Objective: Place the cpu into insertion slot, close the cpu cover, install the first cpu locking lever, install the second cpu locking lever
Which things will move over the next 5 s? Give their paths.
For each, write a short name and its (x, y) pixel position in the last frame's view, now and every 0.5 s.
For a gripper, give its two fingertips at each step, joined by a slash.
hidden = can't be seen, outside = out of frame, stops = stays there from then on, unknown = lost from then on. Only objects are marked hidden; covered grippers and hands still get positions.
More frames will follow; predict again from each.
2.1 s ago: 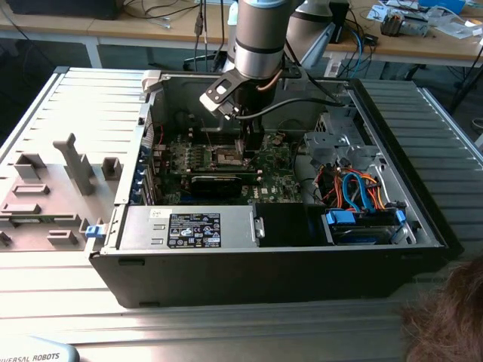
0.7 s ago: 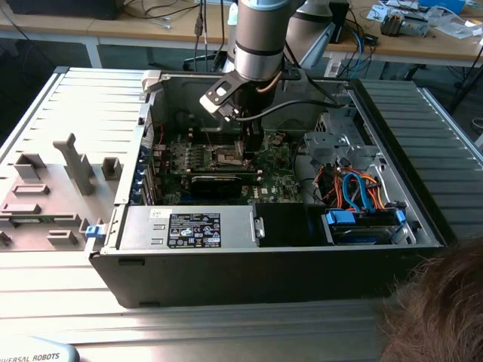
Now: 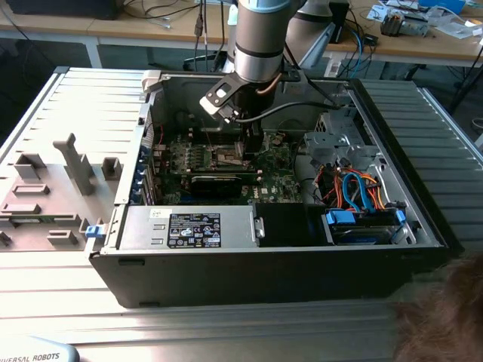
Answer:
square CPU chip: (244, 155) (244, 155) (243, 155) (239, 155) (237, 155) stops
gripper: (248, 159)/(245, 144) (248, 159)/(245, 145) (247, 159)/(244, 145) (242, 159)/(239, 145) (241, 159)/(238, 144) stops

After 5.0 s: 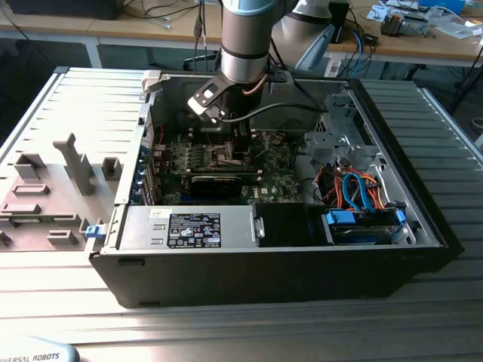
gripper: (238, 158)/(236, 144) (235, 158)/(233, 144) (232, 159)/(230, 145) (231, 160)/(229, 146) (229, 162)/(228, 148) stops

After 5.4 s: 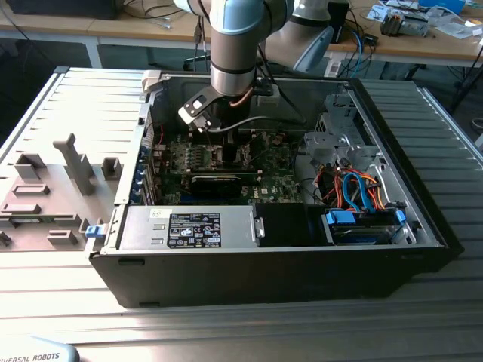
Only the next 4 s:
gripper: (228, 166)/(228, 150) (229, 166)/(228, 148) (228, 165)/(228, 148) (228, 165)/(228, 147) (228, 164)/(228, 146) (229, 162)/(228, 144) (229, 159)/(228, 146) (228, 155)/(228, 151) (228, 153)/(228, 152)

